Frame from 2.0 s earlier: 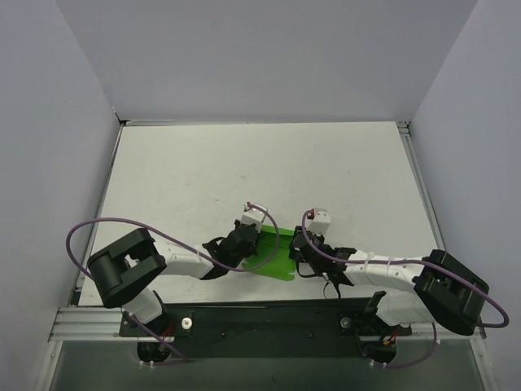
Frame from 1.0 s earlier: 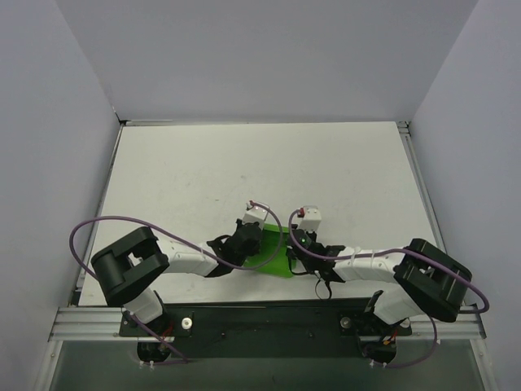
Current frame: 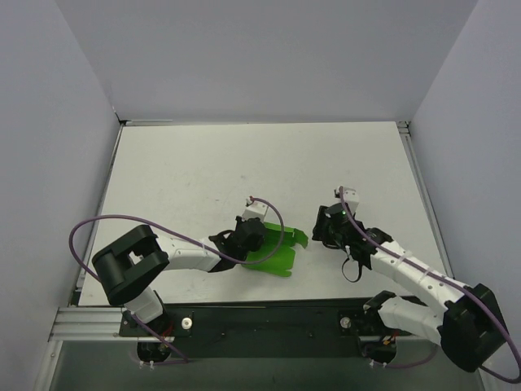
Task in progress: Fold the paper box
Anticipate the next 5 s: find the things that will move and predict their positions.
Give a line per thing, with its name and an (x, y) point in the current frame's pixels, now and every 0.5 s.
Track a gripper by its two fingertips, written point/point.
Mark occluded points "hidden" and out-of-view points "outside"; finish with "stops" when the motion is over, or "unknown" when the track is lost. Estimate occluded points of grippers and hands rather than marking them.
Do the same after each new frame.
robot's left gripper: (252, 229)/(253, 230) (251, 229)/(253, 230) (250, 229)/(252, 229) (249, 227)/(250, 228) (255, 230)/(257, 231) (250, 232)/(258, 235) (243, 232)/(263, 242) (236, 225)/(256, 229) (246, 223)/(259, 225) (250, 222)/(258, 223) (233, 225)/(250, 229)
robot's right gripper: (314, 231)/(330, 233) (298, 241)/(312, 239) (291, 241)/(305, 238) (286, 244)/(302, 238) (281, 242)/(294, 236) (283, 240)/(297, 233) (284, 242)/(304, 235) (294, 231)/(313, 240) (293, 237)/(307, 248) (293, 236)/(303, 245) (290, 226)/(299, 231)

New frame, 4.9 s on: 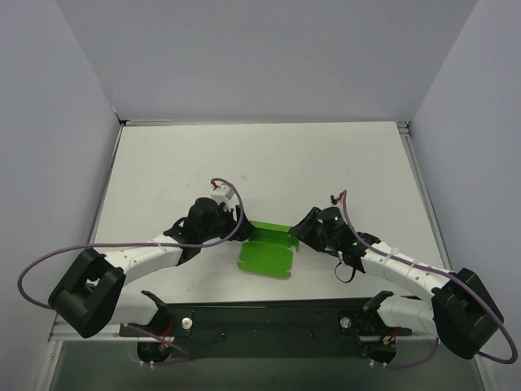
green paper box: (268, 248) (265, 236) (263, 245) (261, 254) (265, 254) stops
robot's left gripper: (241, 225)/(255, 228) (229, 212)/(248, 219) (232, 211)/(250, 223) (245, 207)/(258, 224) (259, 219)/(266, 240) (258, 223)/(264, 243) (261, 230)/(263, 238) stops
robot's right gripper: (291, 231)/(300, 237) (287, 226)/(294, 228) (288, 230)/(298, 233) (283, 242)/(301, 242) (293, 244)/(301, 243) (290, 239)/(297, 237) (301, 229)/(320, 229) (296, 236)/(314, 235) (286, 240)/(301, 236) (282, 241)/(295, 236) (277, 241)/(289, 235)

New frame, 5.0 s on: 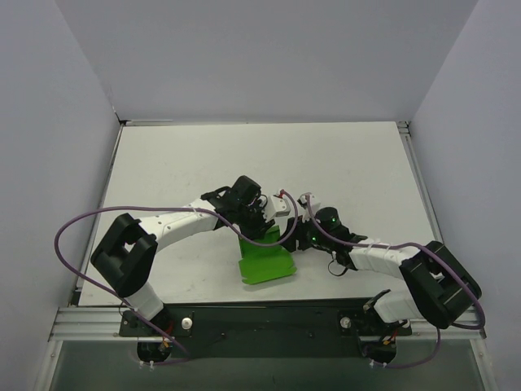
green paper box: (265, 255) (265, 256) (267, 254) (271, 251) (275, 249) (277, 248) (279, 248) (280, 248) (279, 247) (271, 242) (265, 236)
robot's left gripper: (261, 232)/(263, 238) (262, 233)/(264, 239) (262, 232)/(263, 238) (263, 229)/(265, 235) (268, 227)/(270, 233) (272, 226)/(274, 232) (275, 225)/(278, 231) (277, 225)/(280, 230) (276, 228)/(279, 232) (261, 231)/(265, 235) (248, 228)/(264, 238)
robot's right gripper: (278, 240)/(290, 235) (275, 241)/(283, 236) (276, 238)/(281, 236) (280, 233)/(284, 231) (286, 229)/(291, 228) (290, 227)/(296, 228) (295, 227)/(301, 228) (299, 226)/(304, 229) (302, 230)/(312, 232) (301, 228)/(329, 231) (305, 243)/(329, 247)

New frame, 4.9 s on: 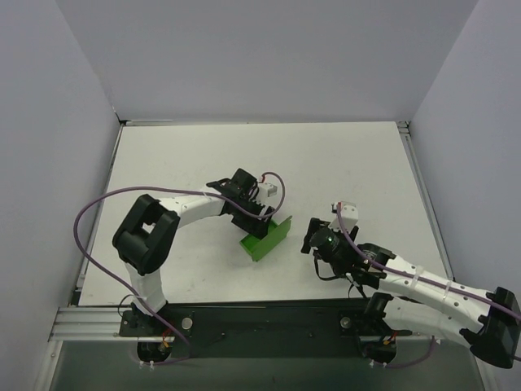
green paper box: (265, 238) (261, 229) (256, 220) (253, 218) (252, 218) (251, 217) (250, 216) (255, 214) (256, 223) (256, 229) (259, 231)
robot's left gripper: (250, 230)/(265, 239) (233, 225)/(252, 229) (259, 257)/(272, 266) (227, 221)/(245, 226) (214, 168)/(233, 171) (215, 178)/(232, 185) (218, 186)/(233, 195) (217, 194)/(232, 207) (227, 199)/(235, 210) (238, 210)/(238, 210) (238, 215)/(238, 215)
robot's right gripper: (306, 239)/(331, 243) (288, 249)/(308, 253) (271, 210)/(288, 215) (283, 205)/(302, 208) (272, 231)/(289, 228) (272, 226)/(280, 223) (271, 221)/(273, 220) (280, 222)/(282, 220) (280, 237)/(281, 235) (280, 237)/(281, 235) (282, 227)/(293, 221)

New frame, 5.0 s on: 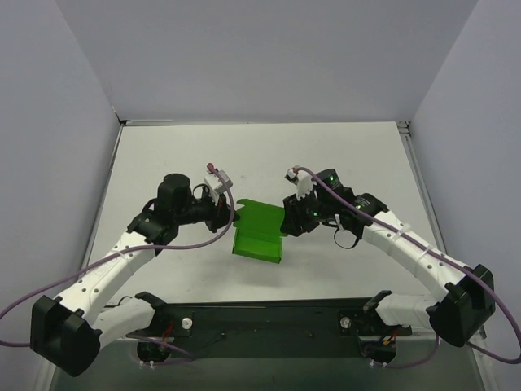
robot's left gripper: (239, 215)/(239, 215) (235, 214)/(235, 214) (240, 218)/(240, 218) (239, 216)/(239, 216) (240, 214)/(240, 214) (248, 213)/(248, 213) (244, 220)/(244, 220) (241, 229)/(241, 229) (246, 219)/(246, 219) (247, 222)/(247, 222) (249, 227)/(249, 227)
robot's right gripper: (282, 229)/(291, 223) (286, 224)/(299, 217) (285, 216)/(295, 210) (286, 214)/(288, 213) (281, 214)/(284, 213) (286, 222)/(289, 221) (281, 229)/(284, 228) (277, 236)/(280, 234) (281, 230)/(284, 228) (281, 229)/(284, 228) (282, 235)/(285, 234)

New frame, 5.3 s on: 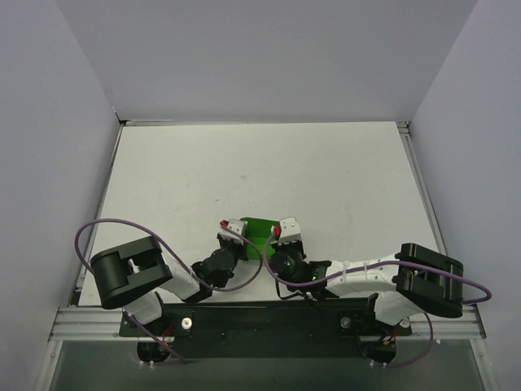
green paper box: (260, 239) (260, 245) (258, 252) (260, 232) (262, 225) (266, 231) (269, 242) (271, 244) (271, 244) (272, 246) (273, 249)
robot's left gripper: (248, 231)/(248, 231) (249, 237)/(249, 237) (249, 243)/(249, 243) (250, 221)/(250, 221) (253, 214)/(253, 214) (252, 220)/(252, 220) (253, 232)/(253, 232) (253, 233)/(253, 233) (253, 233)/(253, 233) (254, 234)/(254, 234) (256, 237)/(256, 237)
robot's right gripper: (282, 237)/(285, 236) (283, 244)/(286, 243) (284, 251)/(287, 250) (286, 225)/(289, 224) (286, 220)/(289, 219) (283, 234)/(286, 233) (276, 247)/(279, 247) (267, 258)/(278, 254) (281, 237)/(302, 236) (282, 234)/(301, 239) (281, 238)/(297, 245)

